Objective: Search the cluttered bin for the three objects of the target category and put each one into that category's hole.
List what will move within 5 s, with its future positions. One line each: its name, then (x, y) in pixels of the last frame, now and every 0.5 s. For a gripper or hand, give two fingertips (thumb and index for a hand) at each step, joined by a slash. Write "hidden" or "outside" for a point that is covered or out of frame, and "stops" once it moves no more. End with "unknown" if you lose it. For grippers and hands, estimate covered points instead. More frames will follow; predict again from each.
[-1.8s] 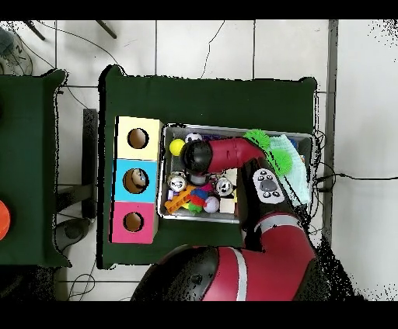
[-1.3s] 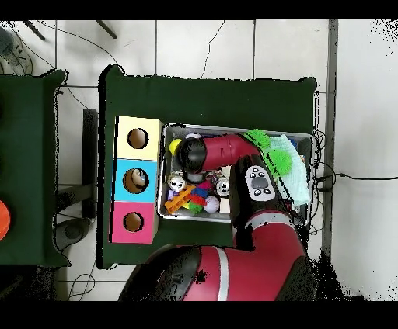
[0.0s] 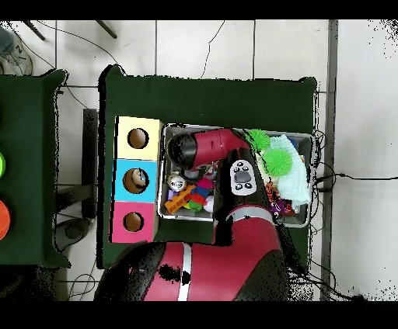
human hand: outside outside outside outside outside outside outside (2, 167)/(13, 172) (5, 214)/(14, 211) outside outside
gripper: (199, 171)/(209, 172) (201, 169)/(208, 170) (203, 169)/(207, 169) (203, 169)/(207, 169) (207, 166)/(208, 166) (214, 137)/(215, 138) (211, 116)/(212, 117) (198, 111)/(199, 112) (163, 123)/(164, 124) (136, 143)/(138, 144) (142, 152)/(144, 153)

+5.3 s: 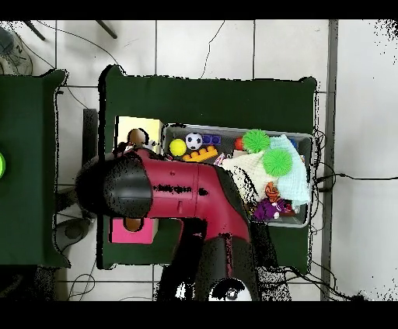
gripper: (151, 150)/(152, 150) (159, 153)/(160, 153) (142, 161)/(144, 162) (128, 163)/(129, 164) (134, 169)/(136, 170) (142, 176)/(143, 177) (138, 184)/(139, 185) (139, 184)/(140, 184) (138, 182)/(139, 183) (138, 179)/(139, 180) (137, 171)/(138, 172)

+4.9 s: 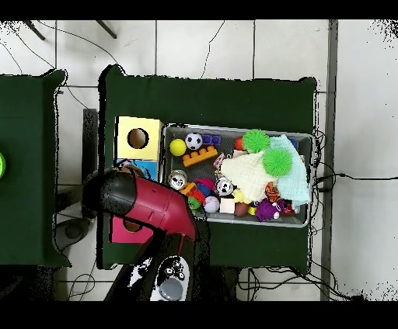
gripper: (137, 171)/(138, 172) (131, 172)/(141, 181) (130, 175)/(140, 184) (134, 177)/(138, 181) (137, 179)/(139, 181) (147, 176)/(149, 178) (151, 166)/(153, 167) (153, 162)/(155, 164) (152, 165)/(154, 167) (148, 162)/(149, 164) (138, 164)/(139, 166)

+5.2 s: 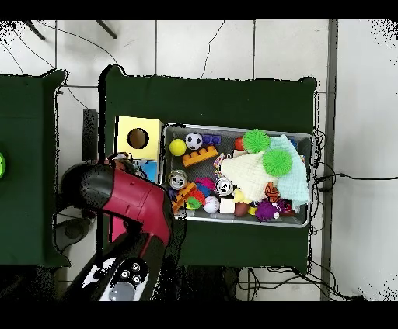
gripper: (132, 168)/(134, 170) (125, 185)/(126, 187) (135, 183)/(136, 185) (141, 176)/(142, 178) (136, 172)/(137, 174) (130, 172)/(131, 174) (130, 173)/(131, 176) (134, 175)/(134, 177) stops

